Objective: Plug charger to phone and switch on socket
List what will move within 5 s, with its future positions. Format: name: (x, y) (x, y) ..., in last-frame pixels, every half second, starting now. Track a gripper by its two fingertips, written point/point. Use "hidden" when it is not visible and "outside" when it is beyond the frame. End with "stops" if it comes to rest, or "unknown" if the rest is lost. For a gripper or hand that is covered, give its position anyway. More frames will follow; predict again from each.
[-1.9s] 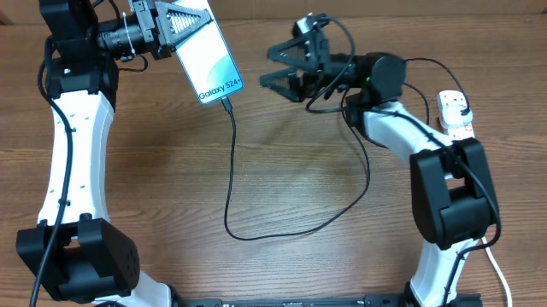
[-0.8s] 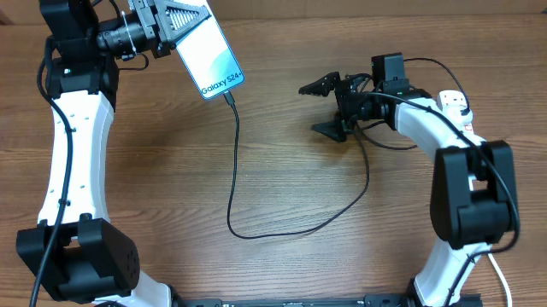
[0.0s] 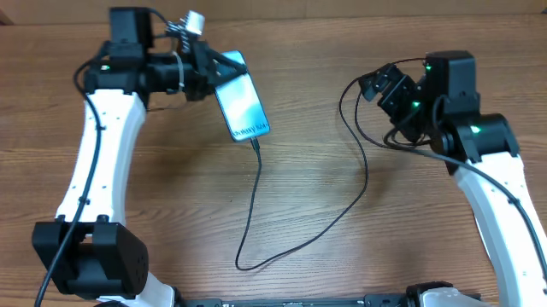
Galaxy smartphone with blue screen: (241, 96) (273, 131) (282, 152) (280, 157) (280, 158) (280, 158) (280, 156) (280, 155) (280, 154) (278, 164) (279, 166)
robot's left gripper: (246, 74)/(247, 73) (285, 113)/(286, 113) (288, 135)/(289, 135) (284, 141)/(284, 141) (285, 145)/(285, 145) (285, 138)/(286, 138) (284, 137)/(285, 137) (282, 136)/(283, 136) (282, 136)/(283, 136) (280, 144)/(281, 144) (281, 147)/(282, 147)
robot's right gripper: (364, 83)/(394, 111) (373, 89)/(405, 118) (373, 96)/(406, 124) stops

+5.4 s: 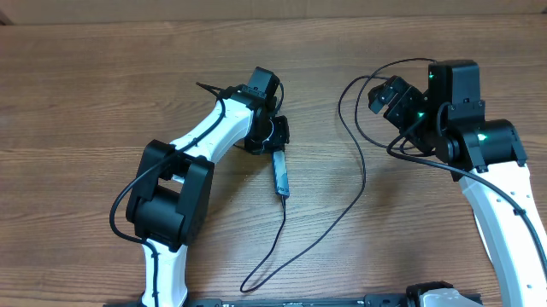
robot's left gripper: (281, 148)/(282, 148) (279, 149)/(283, 148) (277, 150)/(284, 148) (277, 151)/(284, 149) (276, 151)/(285, 149) (276, 151)/(285, 149) (276, 151)/(285, 149) (273, 152)/(288, 148) (271, 153)/(290, 148) (247, 157)/(282, 150) (236, 107)/(280, 106)

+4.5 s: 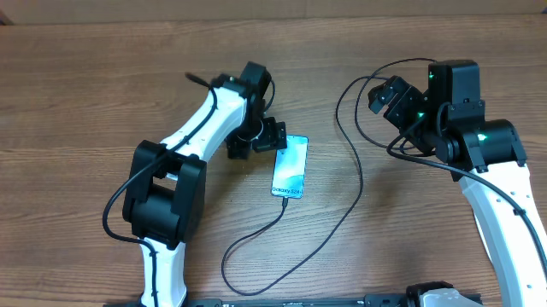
robot's left gripper: (247, 157)/(282, 150) (236, 107)/(280, 106) (221, 87)/(274, 85) stops
robot's right gripper: (372, 96)/(406, 123) (372, 97)/(406, 124) (372, 97)/(406, 124) (388, 97)/(424, 121) (465, 78)/(496, 108) (473, 87)/(503, 114) (462, 95)/(490, 120) (454, 98)/(481, 122) stops

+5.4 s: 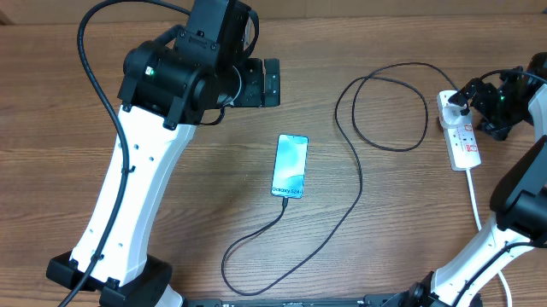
robot's right gripper: (451, 100)/(478, 124) (444, 97)/(472, 119) (445, 98)/(475, 119) (442, 103)/(469, 122) (442, 106)/(469, 126) (442, 106)/(469, 126) (441, 105)/(468, 126) (439, 104)/(464, 125) (436, 109)/(460, 130) (465, 89)/(494, 112) (495, 89)/(538, 120)

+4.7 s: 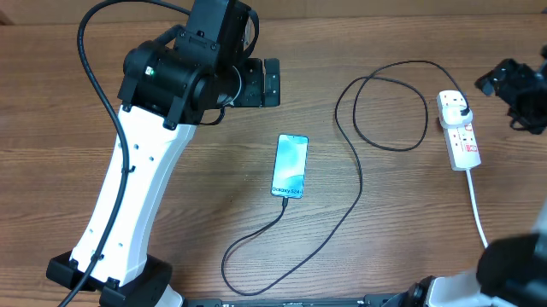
robot's left gripper: (222, 87)/(274, 85) (222, 87)/(274, 85) (222, 87)/(274, 85) (222, 87)/(274, 85) (222, 87)/(274, 85) (222, 87)/(274, 85) (222, 87)/(274, 85) (216, 86)/(269, 85) (233, 73)/(288, 76) (230, 62)/(287, 64) (207, 66)/(261, 68)
robot's right gripper: (480, 84)/(512, 109) (499, 90)/(542, 122) stops

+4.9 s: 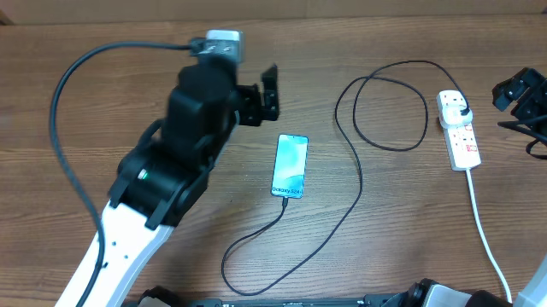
robot's left gripper: (217, 66)/(272, 70) (171, 93)/(221, 97) (137, 142)/(184, 144) (136, 169)/(180, 165) (139, 182)/(183, 178) stops
robot's right gripper: (497, 91)/(540, 123) (497, 91)/(540, 123) (497, 91)/(540, 123) (496, 91)/(540, 123) (496, 91)/(540, 123) (497, 91)/(540, 123) (497, 91)/(540, 123) (497, 91)/(540, 123) (496, 91)/(540, 123) (499, 94)/(543, 125) (478, 63)/(526, 86)

